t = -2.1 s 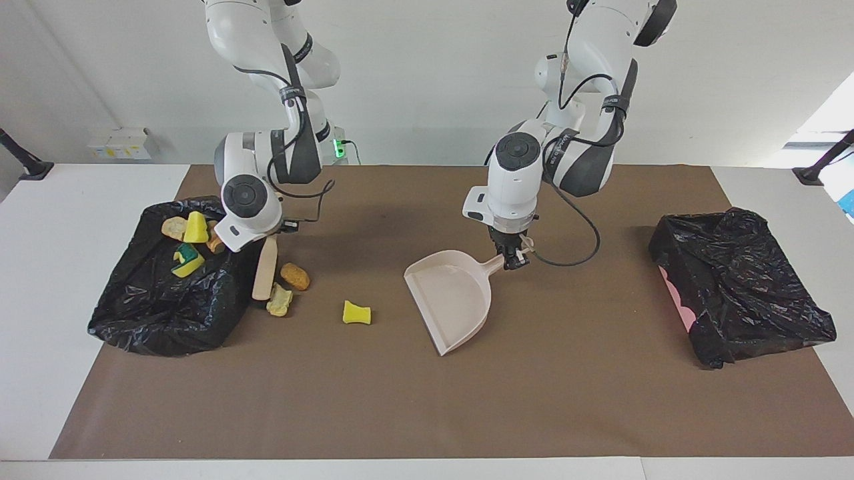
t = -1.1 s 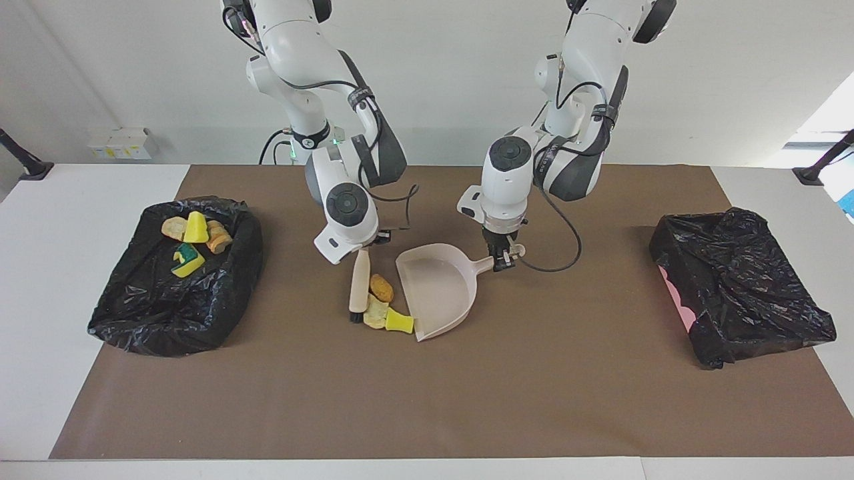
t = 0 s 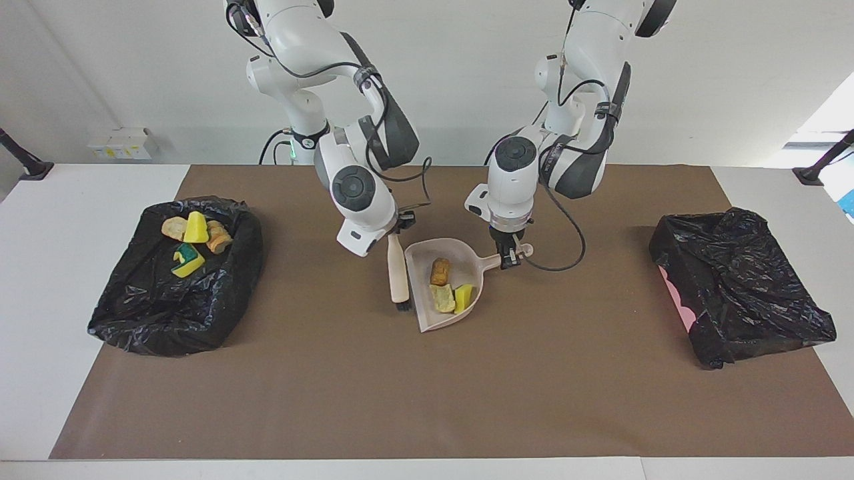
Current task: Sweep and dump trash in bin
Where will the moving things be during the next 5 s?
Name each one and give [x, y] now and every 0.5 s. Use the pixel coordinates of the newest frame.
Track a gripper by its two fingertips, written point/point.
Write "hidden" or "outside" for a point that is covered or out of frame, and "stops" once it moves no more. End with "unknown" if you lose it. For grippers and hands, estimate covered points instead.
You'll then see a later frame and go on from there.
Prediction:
beige hand brush: [396, 268] [382, 242] [425, 219] [451, 208] stops
pale pink dustpan: [447, 279] [477, 276] [548, 261] [638, 248] [721, 240] [765, 241] [798, 232] [808, 224] [764, 221] [689, 253] [616, 283]
brown nugget: [439, 272] [469, 268] [540, 248] [628, 235] [707, 228] [732, 233] [747, 228] [716, 239] stops
pale bread piece: [442, 297] [469, 295] [542, 278] [639, 264] [728, 255] [759, 260] [778, 253] [747, 278] stops
yellow sponge piece: [462, 297] [490, 296] [564, 281] [662, 266] [754, 253] [787, 255] [805, 246] [773, 267] stops
robot's left gripper: [501, 258]/[505, 268] [532, 260]/[536, 271] [607, 245]/[610, 256] [705, 225]/[713, 235] [787, 207]/[798, 216] [836, 199]/[848, 209] outside outside [837, 164]/[850, 173] [737, 192]/[751, 200] [634, 218]/[648, 223]
robot's right gripper: [386, 232]/[396, 230] [372, 205]/[382, 203] [415, 179]/[424, 177] [442, 178]/[451, 177] [451, 183]/[459, 182] [447, 185]/[464, 184] [436, 173]/[470, 171] [392, 162]/[430, 159] [315, 178]/[357, 173] [238, 186]/[285, 181] [195, 174]/[244, 173]

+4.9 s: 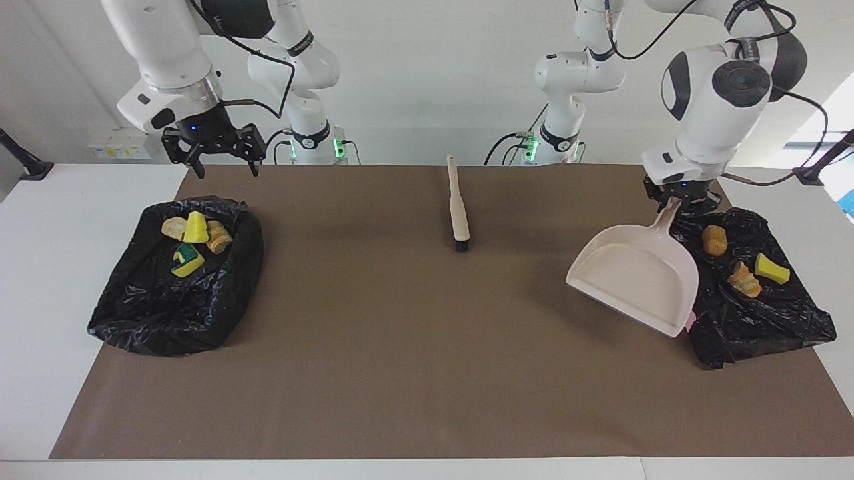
pale pink dustpan: [638, 273] [556, 310] [509, 330] [493, 343] [481, 343] stops
robot's left gripper: [660, 211]/[674, 217] [554, 246]/[568, 248] [493, 269]/[506, 270] [477, 284]/[490, 283] [468, 283]/[480, 283] [462, 281]/[479, 281] [472, 270]/[511, 271] [553, 241]/[597, 242] [635, 188]/[684, 191] [652, 167]/[701, 172] [653, 163]/[702, 168]

